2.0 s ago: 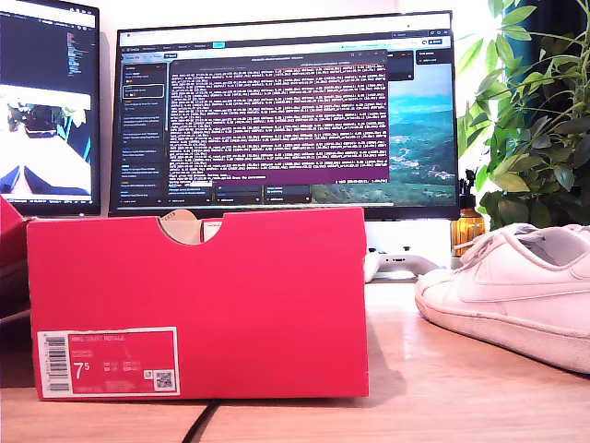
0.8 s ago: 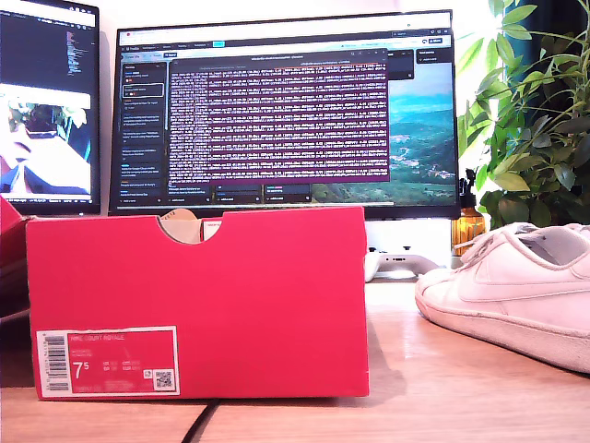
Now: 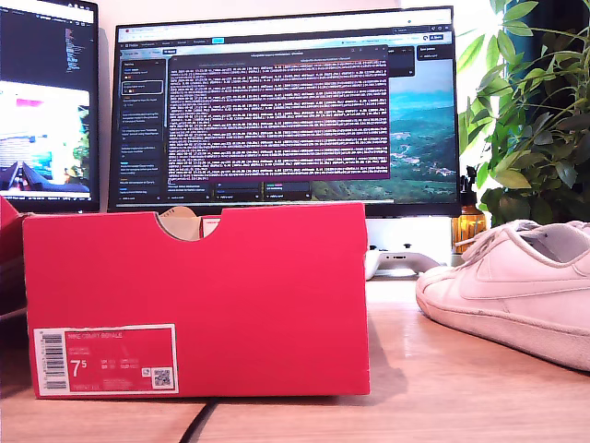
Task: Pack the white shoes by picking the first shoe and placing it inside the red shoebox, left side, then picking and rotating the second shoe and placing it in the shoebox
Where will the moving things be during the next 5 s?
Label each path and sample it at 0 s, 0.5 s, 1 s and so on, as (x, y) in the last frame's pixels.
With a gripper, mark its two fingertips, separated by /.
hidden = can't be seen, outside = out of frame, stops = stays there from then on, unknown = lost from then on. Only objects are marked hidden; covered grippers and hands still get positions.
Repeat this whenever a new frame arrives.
white sneaker: (522, 293) (522, 293) (522, 293) (522, 293) (522, 293) (522, 293) (522, 293) (523, 277) (452, 187) (304, 105) (235, 191)
right gripper: outside outside outside (519, 142)/(531, 143) (524, 198)/(551, 201) (529, 254)/(572, 258) (524, 313)/(546, 301) (511, 293)/(525, 283) (417, 182)/(432, 181) (268, 76)/(286, 85) (188, 187)/(206, 196)

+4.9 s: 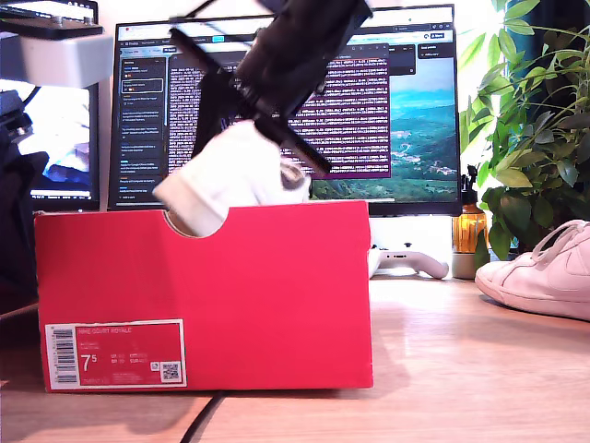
white sneaker: (236, 186) (231, 211) (231, 223) (231, 234) (211, 242) (200, 264) (196, 275) stops
right gripper: (191, 183)/(208, 191) (179, 206)/(196, 214) (175, 215)/(195, 225) (171, 224)/(195, 235) (132, 209)/(185, 233) (162, 216)/(183, 228) (149, 214)/(182, 230) (170, 216)/(221, 229) (264, 158)/(316, 160) (391, 104)/(441, 99) (468, 132)/(518, 129)

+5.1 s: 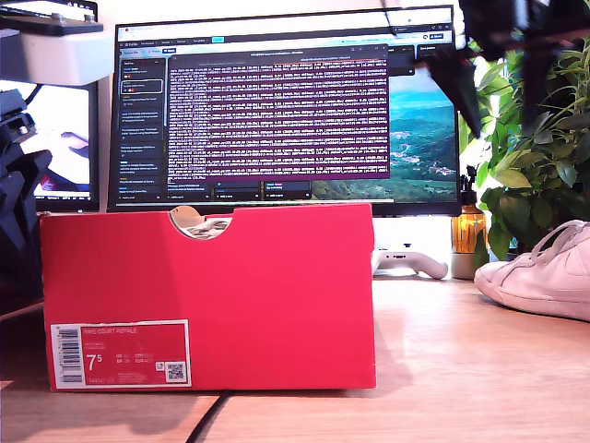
white sneaker: (549, 273) (549, 273) (549, 273) (549, 273) (548, 272) (541, 258) (529, 231) (489, 174) (407, 72) (361, 87) (324, 132)
right gripper: (478, 138)/(527, 135) (578, 188)/(588, 172) (588, 212)/(588, 198) outside outside outside outside outside (424, 48)/(433, 52) (391, 82)/(400, 86) (349, 125)/(357, 128)

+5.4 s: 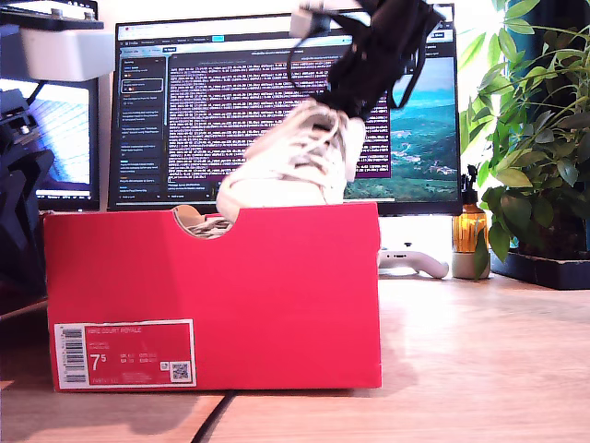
white sneaker: (203, 276) (203, 276) (203, 276) (203, 276) (221, 276) stops
white sneaker: (294, 168) (296, 197) (299, 203) (304, 203) (330, 238) (323, 242) hidden hidden hidden hidden hidden
red shoebox: (213, 299) (213, 299) (213, 299) (213, 299) (244, 298) stops
left gripper: (45, 297)/(53, 290) (45, 297)/(53, 290) (45, 297)/(53, 290) (45, 297)/(53, 290) (45, 298)/(51, 292) (45, 298)/(51, 292) (48, 298)/(53, 291) (56, 296)/(63, 290) (9, 273)/(18, 267) (44, 154)/(51, 149) outside
right gripper: (316, 160)/(324, 162) (312, 194)/(319, 197) (313, 202)/(321, 205) (314, 198)/(322, 201) (338, 225)/(346, 227) (319, 220)/(326, 223) (314, 202)/(322, 207) (292, 146)/(298, 144) (338, 150)/(344, 148) (405, 164)/(410, 164) (471, 173)/(474, 173)

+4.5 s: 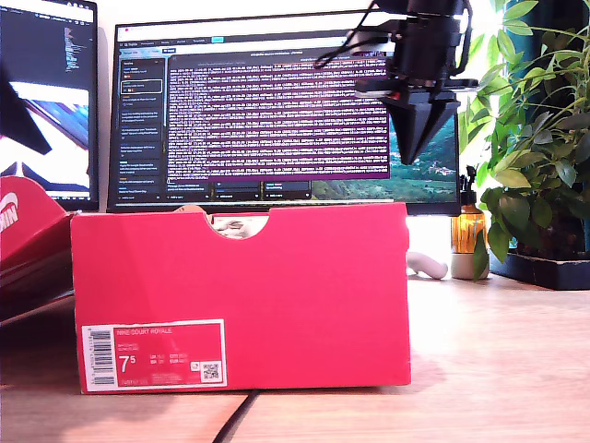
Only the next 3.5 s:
right gripper: (405, 164)/(410, 164) (471, 173)/(474, 173) (537, 182)/(539, 182) (588, 189)/(588, 189) outside outside outside outside

